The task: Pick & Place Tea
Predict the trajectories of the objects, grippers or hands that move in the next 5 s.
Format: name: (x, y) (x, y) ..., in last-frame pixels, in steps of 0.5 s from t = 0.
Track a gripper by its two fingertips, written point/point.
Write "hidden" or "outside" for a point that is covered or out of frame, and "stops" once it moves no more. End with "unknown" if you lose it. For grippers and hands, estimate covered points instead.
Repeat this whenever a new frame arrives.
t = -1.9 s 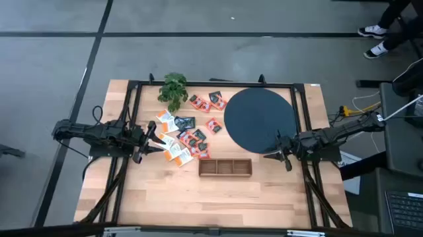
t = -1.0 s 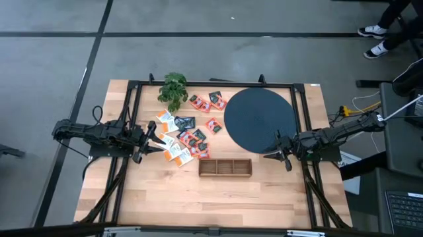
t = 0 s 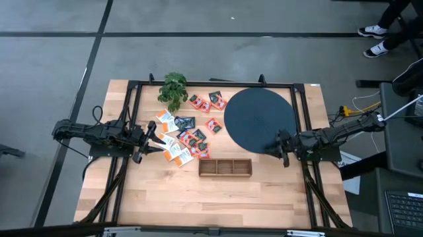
robot's left gripper: (166, 145)/(164, 151) (166, 145)/(164, 151) (168, 133)/(168, 139) (167, 128)/(166, 132) (171, 133)/(170, 136) (185, 140)/(187, 143) (184, 140)/(187, 142) (182, 139)/(185, 142) (186, 139)/(190, 141) stops
robot's right gripper: (262, 152)/(261, 149) (262, 137)/(261, 138) (261, 118)/(261, 117) (236, 114)/(239, 112) (222, 119)/(225, 116) (213, 143)/(214, 140) (208, 143)/(210, 141) (207, 138)/(209, 136) (199, 139)/(201, 138) (200, 135)/(203, 133) (200, 142)/(204, 139)

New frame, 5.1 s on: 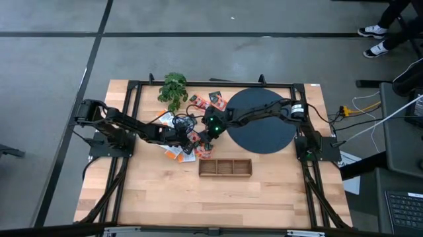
red tea packet: (192, 136) (192, 136) (192, 136) (191, 138) (190, 137) (189, 136) (188, 136) (189, 126) (190, 116) (202, 109) (203, 110)
robot's left gripper: (188, 140)/(192, 142) (188, 140)/(192, 142) (189, 139)/(192, 142) (190, 143)/(193, 145) (179, 135)/(182, 138) (179, 134)/(183, 138) (182, 136)/(183, 138) (186, 132)/(186, 132) (187, 119)/(187, 119) (200, 114)/(200, 114) (201, 115)/(201, 115)
robot's right gripper: (199, 143)/(204, 140) (198, 142)/(200, 140) (199, 141)/(200, 141) (199, 142)/(200, 142) (200, 140)/(200, 140) (195, 136)/(195, 136) (194, 135)/(194, 135) (203, 135)/(204, 133) (212, 119)/(213, 114) (206, 113)/(207, 109) (207, 114)/(207, 113)

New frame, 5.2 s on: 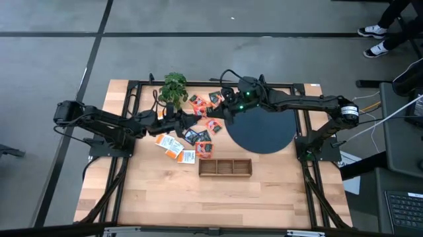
red tea packet: (204, 111) (219, 126) (232, 142) (239, 156) (241, 162) stops
robot's left gripper: (202, 117)/(202, 117) (203, 126)/(203, 129) (203, 132)/(203, 135) (199, 137)/(200, 139) (199, 137)/(200, 139) (199, 137)/(200, 140) (199, 137)/(200, 140) (199, 137)/(200, 139) (199, 137)/(200, 139) (197, 139)/(199, 141) (197, 143)/(197, 144)
robot's right gripper: (207, 115)/(207, 115) (223, 128)/(223, 128) (239, 144)/(239, 144) (246, 158)/(246, 158) (245, 162)/(245, 162) (246, 161)/(246, 161) (246, 158)/(246, 157) (246, 158)/(246, 156) (245, 158)/(245, 156) (233, 156)/(233, 153) (215, 144)/(216, 143)

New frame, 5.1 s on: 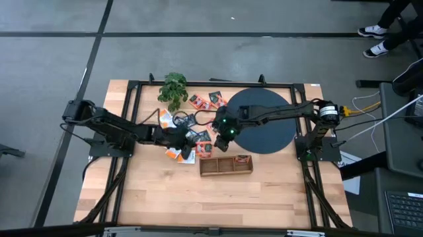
red tea packet: (204, 147) (204, 147) (205, 147) (206, 146) (207, 145) (207, 145) (204, 140) (212, 136) (224, 145) (236, 163) (240, 164)
robot's left gripper: (198, 146)/(198, 146) (199, 148)/(199, 148) (199, 146)/(199, 146) (199, 146)/(199, 146) (201, 144)/(201, 144) (201, 145)/(201, 145) (202, 150)/(202, 151) (195, 145)/(195, 145) (190, 144)/(190, 144) (189, 147)/(189, 147) (184, 154)/(184, 154)
robot's right gripper: (215, 146)/(216, 144) (217, 146)/(219, 144) (213, 142)/(217, 139) (211, 143)/(215, 140) (209, 143)/(212, 141) (210, 142)/(211, 142) (208, 139)/(208, 139) (212, 127)/(212, 127) (228, 143)/(228, 143) (237, 162)/(237, 161) (246, 161)/(246, 161)

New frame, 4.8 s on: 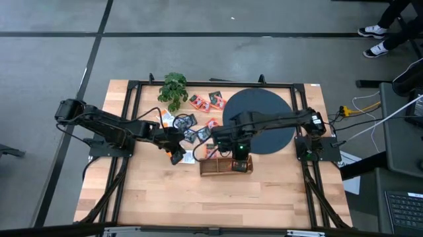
robot's left gripper: (185, 153)/(185, 153) (184, 153)/(184, 154) (184, 152)/(184, 152) (185, 151)/(185, 151) (185, 149)/(185, 150) (185, 149)/(185, 150) (192, 147)/(192, 147) (199, 134)/(199, 134) (210, 124)/(210, 124) (211, 117)/(211, 117) (211, 124)/(211, 124)
robot's right gripper: (241, 161)/(241, 161) (246, 159)/(246, 159) (242, 159)/(242, 159) (245, 157)/(245, 157) (243, 156)/(243, 156) (243, 157)/(243, 155) (225, 153)/(225, 150) (218, 131)/(219, 128) (219, 129)/(220, 126) (223, 124)/(224, 122) (224, 122)/(226, 121)

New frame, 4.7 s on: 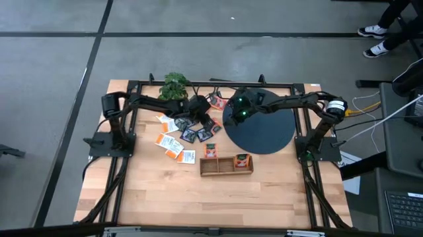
red tea packet: (214, 126) (215, 125) (215, 124) (214, 124) (213, 124) (213, 124) (213, 123) (213, 123) (214, 124) (212, 125) (207, 119)
robot's left gripper: (212, 121)/(212, 121) (211, 123)/(211, 123) (210, 124)/(210, 124) (206, 119)/(206, 119) (205, 125)/(205, 125) (204, 126)/(204, 126) (204, 126)/(204, 126) (207, 126)/(207, 126) (207, 126)/(207, 126) (203, 115)/(204, 115) (193, 105)/(195, 107)
robot's right gripper: (224, 125)/(225, 124) (224, 121)/(226, 120) (225, 126)/(226, 125) (222, 125)/(224, 124) (221, 124)/(223, 123) (221, 125)/(223, 124) (216, 124)/(221, 122) (217, 124)/(220, 123) (218, 125)/(218, 125) (216, 125)/(217, 125) (210, 115)/(210, 115)

